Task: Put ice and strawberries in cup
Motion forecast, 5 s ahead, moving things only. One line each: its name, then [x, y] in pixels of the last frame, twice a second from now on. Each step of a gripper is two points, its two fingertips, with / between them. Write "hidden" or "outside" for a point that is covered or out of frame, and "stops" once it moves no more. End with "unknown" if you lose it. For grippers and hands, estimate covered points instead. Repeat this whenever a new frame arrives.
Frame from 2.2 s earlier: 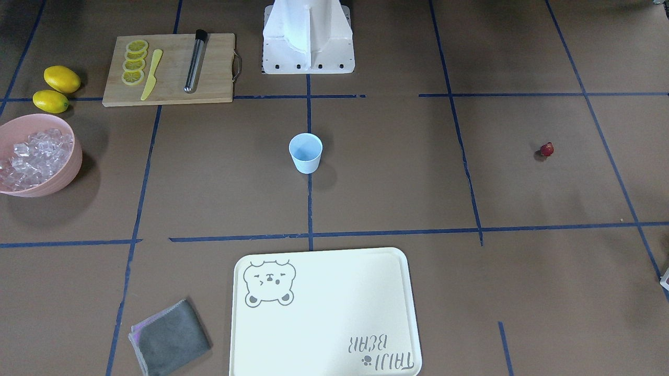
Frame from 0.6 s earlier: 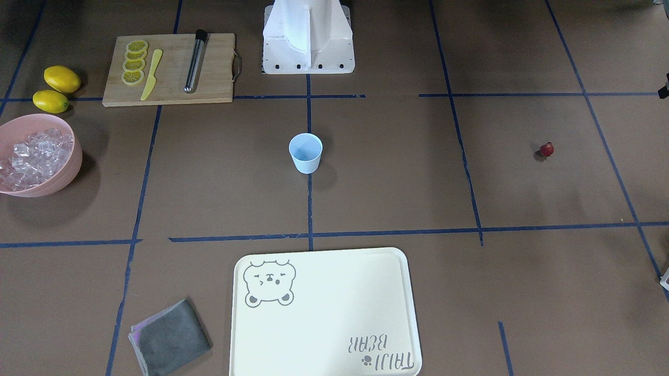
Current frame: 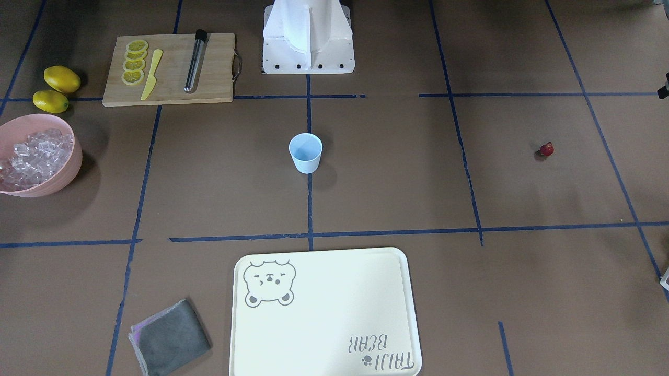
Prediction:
clear ice cube: [55, 153] [55, 153] [55, 153] [55, 153] [55, 153] [55, 151] [54, 146] [56, 141] [101, 128] [208, 119] [261, 123]
robot's right gripper: outside [37, 134]/[12, 120] [56, 148]/[36, 130] [57, 151]/[39, 133] [60, 151]/[42, 134] [56, 153]/[42, 139] [53, 150]/[47, 144] [57, 141]/[52, 136] [109, 128]/[103, 124] [219, 116]/[211, 114] [280, 122]/[272, 120]

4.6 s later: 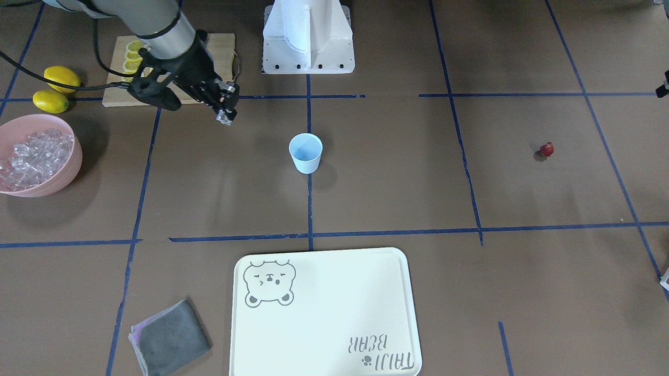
clear ice cube: [224, 118] [267, 124] [295, 139] [305, 149] [310, 157] stops
robot's left gripper: outside/[662, 91] outside/[662, 90] outside/[661, 90] outside/[661, 89] outside/[659, 88] outside/[659, 87] outside/[653, 82] stops
robot's right gripper: [231, 116]/[223, 114] [284, 123]/[275, 121] [305, 139]/[297, 137] [314, 151]/[298, 147] [322, 144]/[289, 134] [302, 134]/[268, 120] [205, 145]/[171, 128] [113, 137]/[73, 127] [32, 127]/outside [22, 142]/outside [40, 146]/outside

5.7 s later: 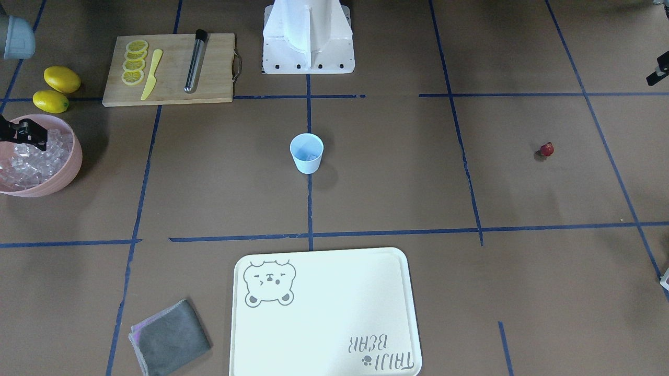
clear ice cube: [22, 150] [22, 150] [22, 150] [22, 150] [23, 150] [31, 137] [75, 130] [160, 132] [246, 135] [299, 138] [306, 142]
robot's right gripper: [44, 147]/[2, 152] [41, 147]/[3, 151] [39, 146]/[6, 149] [36, 147]/[12, 149] [32, 148]/[22, 149] [37, 130]/[26, 132] [94, 131]/[84, 132] [223, 122]/[214, 123] [290, 126]/[282, 126] [307, 138]/[298, 138] [319, 139]/[292, 136]

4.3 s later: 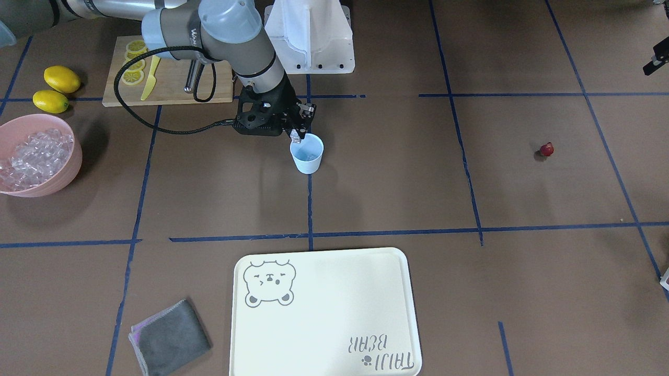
clear ice cube: [296, 137] [303, 141] [308, 145] [308, 152] stops
robot's right gripper: [303, 135]/[294, 134] [315, 140]/[295, 137] [321, 139]/[289, 135] [277, 144]/[245, 139] [173, 140]/[135, 142] [93, 142]/[49, 150] [56, 151]/[8, 163] [44, 157]/outside [41, 159]/outside [39, 162]/outside [40, 163]/[5, 171]

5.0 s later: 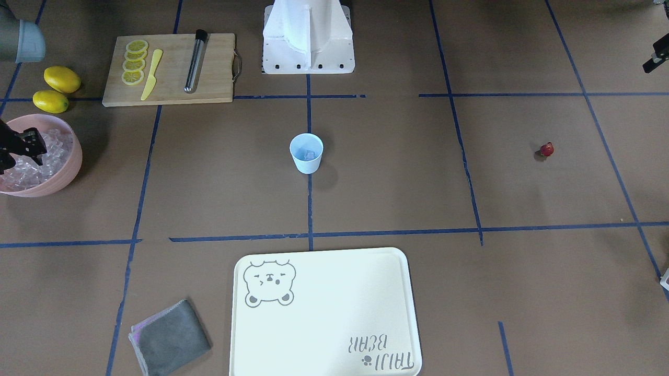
clear ice cube: [24, 169] [24, 169] [25, 168] [42, 156] [59, 144] [131, 130] [214, 128] [260, 140] [306, 152] stops
robot's right gripper: [40, 163]/[5, 171] [39, 164]/[7, 171] [31, 167]/[20, 170] [32, 161]/[21, 164] [60, 139]/[48, 141] [167, 125]/[157, 125] [250, 125]/[242, 122] [303, 145]/[296, 142] [312, 153]/[304, 150] [312, 154]/[299, 148] [273, 140]/[254, 130]

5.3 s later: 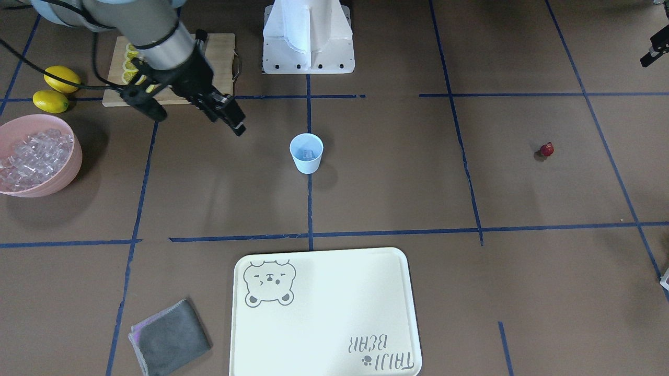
robot's left gripper: outside/[646, 61] outside/[647, 61] outside/[652, 65] outside/[657, 69] outside/[659, 76] outside outside outside outside outside/[636, 85] [627, 126]/[590, 125]
robot's right gripper: [213, 127]/[186, 113] [68, 110]/[34, 101] outside outside outside outside outside outside outside stops

